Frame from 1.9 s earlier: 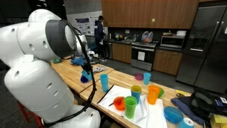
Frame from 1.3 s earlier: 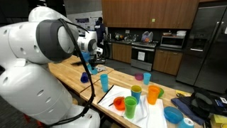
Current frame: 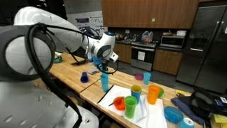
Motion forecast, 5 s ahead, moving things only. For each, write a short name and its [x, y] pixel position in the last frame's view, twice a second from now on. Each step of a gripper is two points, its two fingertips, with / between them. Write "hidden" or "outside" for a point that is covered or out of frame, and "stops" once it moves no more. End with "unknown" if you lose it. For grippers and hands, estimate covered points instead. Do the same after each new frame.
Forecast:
light blue plastic cup: [104, 71] [104, 71] [103, 70] [103, 69] [103, 70] [103, 71] [103, 71] [103, 74] [104, 78] stops

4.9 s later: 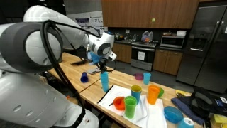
gripper: [102, 74]/[101, 70] [102, 74]/[101, 70] [102, 74]/[101, 70] [102, 74]/[101, 70] [102, 74]/[101, 70] [102, 74]/[101, 70] [102, 74]/[101, 70] [106, 73]/[104, 67] [119, 68]/[117, 61] [119, 69]/[118, 62] [126, 74]/[123, 68]

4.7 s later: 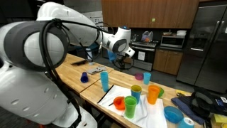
gripper: [121, 71]/[119, 64] [128, 75]/[125, 69] [134, 76]/[129, 70] [134, 77]/[128, 70] [131, 76]/[123, 72] [141, 76]/[131, 74] [142, 75]/[132, 73] [141, 76]/[132, 77] [148, 72]/[141, 76] [153, 70]/[146, 75] [146, 69]/[141, 74]

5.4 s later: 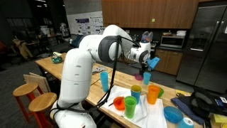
light blue plastic cup: [147, 79] [147, 79] [147, 79] [147, 79] [147, 79] [147, 79] [147, 79] [145, 79] [144, 77] [140, 68] [135, 62]
gripper: [146, 71]/[142, 76] [148, 74]/[144, 80] [150, 73]/[146, 79] [149, 73]/[146, 78] [148, 72]/[145, 78] [147, 73]/[144, 79] [147, 76]/[144, 81] [143, 80]/[142, 82] [143, 79]/[143, 79] [139, 70]/[139, 70] [133, 62]/[133, 63]

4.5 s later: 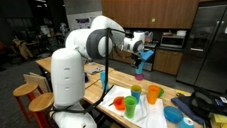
light blue plastic cup: [140, 68] [135, 62] [133, 62] [120, 57] [117, 56] [113, 59] [110, 61] [107, 64] [105, 66] [104, 67] [103, 68]
gripper: [139, 70]/[138, 70] [133, 63]/[133, 63] [132, 64]/[132, 64] [120, 58]/[120, 59] [117, 57]/[117, 57] [113, 59]/[113, 59] [109, 62]/[109, 62] [107, 65]/[107, 65] [106, 66]/[106, 66] [104, 67]/[104, 67] [104, 68]/[104, 68]

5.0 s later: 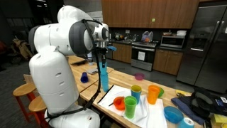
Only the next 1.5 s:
light blue plastic cup: [103, 68] [103, 69] [104, 72] [104, 75]

